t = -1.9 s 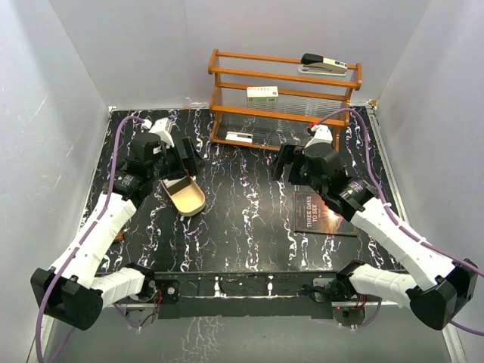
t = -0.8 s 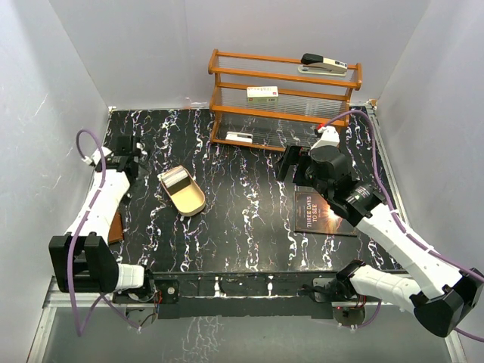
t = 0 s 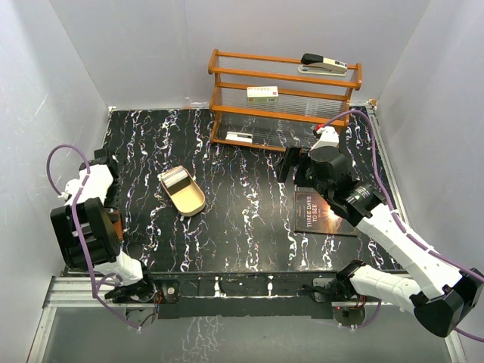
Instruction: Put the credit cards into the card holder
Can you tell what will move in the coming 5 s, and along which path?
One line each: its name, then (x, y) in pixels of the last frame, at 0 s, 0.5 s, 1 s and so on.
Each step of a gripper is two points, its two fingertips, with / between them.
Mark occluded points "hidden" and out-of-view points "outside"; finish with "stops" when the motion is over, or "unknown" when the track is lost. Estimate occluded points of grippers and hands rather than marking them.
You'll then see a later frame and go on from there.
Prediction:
brown leather card holder: (111, 228) (111, 228) (120, 226) (132, 223) (141, 222) (150, 228) (163, 238) (172, 240) stops
robot's left gripper: (113, 222)/(115, 202) (114, 230)/(116, 211) (125, 228)/(128, 209) (141, 222)/(146, 202) (126, 225)/(134, 207) (135, 232)/(143, 216) (152, 241)/(160, 226) (160, 241)/(167, 226) (159, 241)/(167, 222) (133, 198)/(147, 174) (118, 185)/(137, 163)
robot's right gripper: (277, 166)/(303, 168) (278, 166)/(305, 168) (280, 166)/(307, 168) (279, 167)/(306, 168) (279, 168)/(305, 169) (278, 168)/(304, 169) (271, 175)/(294, 176) (255, 196)/(268, 199) (222, 217)/(229, 219) (190, 229)/(196, 230) (180, 240)/(185, 240)

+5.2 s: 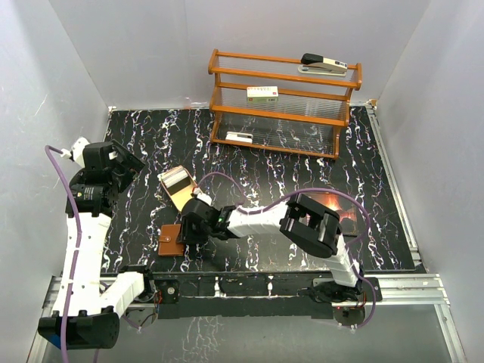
brown leather card holder: (171, 240) (169, 240) (170, 240) (170, 240) (170, 240) (181, 238) (209, 235) (237, 231) (250, 230) stops
robot's left gripper: (118, 184)/(138, 163) (123, 183)/(143, 163) (139, 183)/(159, 169) (135, 186)/(155, 171) (107, 163)/(130, 144) (109, 167)/(133, 148) (126, 172)/(148, 157) (146, 183)/(166, 171) (164, 185)/(180, 176) (196, 189)/(212, 186) (218, 194)/(233, 195)
robot's right gripper: (178, 241)/(183, 241) (180, 240)/(180, 240) (195, 238)/(195, 238) (180, 236)/(187, 235) (154, 237)/(164, 235) (150, 241)/(159, 239) (186, 245)/(193, 242) (220, 233)/(225, 230) (239, 213)/(246, 212) (265, 222)/(272, 224) (260, 223)/(266, 226)

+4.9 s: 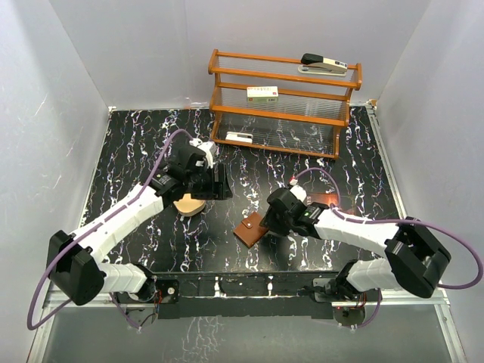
brown leather card holder: (251, 229) (248, 228) (245, 228) (244, 227) (243, 227) (241, 225) (241, 225) (241, 225) (240, 225) (243, 226) (246, 227)
robot's left gripper: (215, 194)/(231, 194) (223, 204)/(238, 205) (230, 215)/(243, 215) (233, 224)/(245, 224) (233, 229)/(243, 228) (231, 222)/(242, 223) (231, 223)/(241, 223) (231, 221)/(238, 222) (230, 220)/(237, 221) (236, 222)/(238, 222) (239, 217)/(248, 217)
robot's right gripper: (262, 224)/(268, 227) (257, 220)/(263, 223) (250, 216)/(256, 217) (253, 228)/(256, 229) (253, 229)/(254, 229) (251, 228)/(252, 228) (251, 228)/(252, 228) (251, 228)/(252, 228) (251, 227)/(252, 228) (256, 227)/(257, 227) (257, 228)/(259, 228)

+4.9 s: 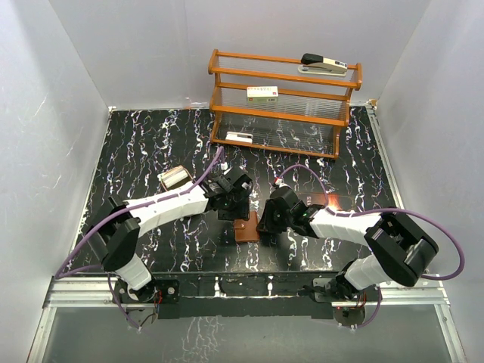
brown leather card holder: (246, 227) (245, 227) (243, 227) (242, 227) (242, 227) (247, 226) (250, 225) (252, 224) (254, 223) stops
robot's left gripper: (236, 219)/(247, 219) (239, 224)/(247, 224) (236, 225)/(243, 225) (235, 225)/(238, 225) (239, 226)/(239, 226) (240, 221)/(240, 221) (243, 217)/(243, 217) (244, 216)/(244, 216) (245, 216)/(245, 216) (245, 217)/(245, 217) (236, 226)/(236, 226)
robot's right gripper: (258, 228)/(259, 228) (257, 228)/(260, 229) (253, 227)/(254, 227) (252, 227)/(254, 227) (253, 226)/(254, 227) (256, 225)/(260, 225) (253, 222)/(262, 221) (247, 231)/(259, 229) (251, 230)/(258, 229) (257, 224)/(263, 223) (264, 215)/(264, 215)

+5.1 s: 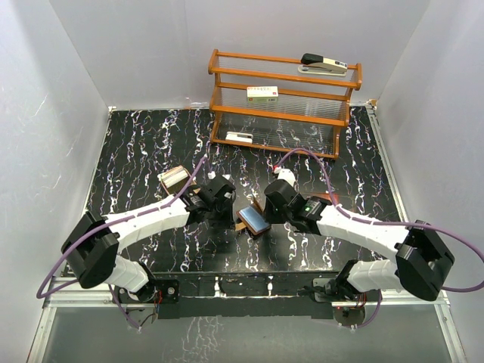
robot's left gripper: (235, 227)/(235, 227) (224, 226)/(224, 226) (223, 227)/(223, 227) (225, 223)/(234, 223) (228, 219)/(243, 217) (231, 215)/(248, 213) (231, 217)/(248, 214) (232, 220)/(249, 217) (234, 221)/(250, 218) (240, 221)/(256, 218) (251, 219)/(265, 214)
robot's right gripper: (264, 214)/(265, 214) (274, 222)/(275, 222) (275, 226)/(276, 226) (273, 226)/(273, 226) (272, 227)/(272, 227) stops

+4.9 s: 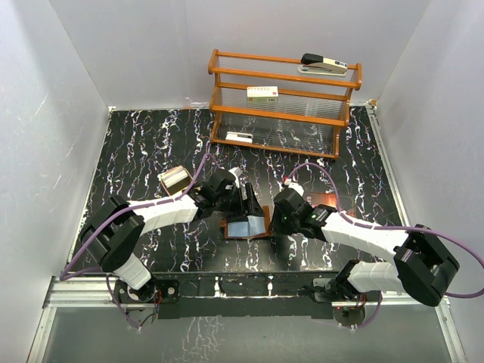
brown leather card holder: (247, 223) (247, 223) (248, 224) (248, 224) (249, 223) (249, 223) (250, 223) (253, 222) (256, 222) stops
robot's left gripper: (250, 219)/(264, 215) (254, 219)/(268, 215) (260, 214)/(273, 209) (262, 211)/(275, 207) (258, 209)/(271, 204) (248, 208)/(260, 204) (229, 218)/(242, 215) (223, 227)/(237, 225) (232, 224)/(232, 224) (230, 223)/(231, 223) (207, 204)/(220, 201)
robot's right gripper: (269, 228)/(270, 228) (268, 225)/(275, 226) (260, 222)/(263, 222) (254, 221)/(257, 221) (257, 224)/(260, 224) (262, 225)/(265, 225) (258, 219)/(263, 219) (261, 223)/(266, 223) (250, 215)/(260, 214) (253, 219)/(265, 217) (254, 218)/(267, 217)

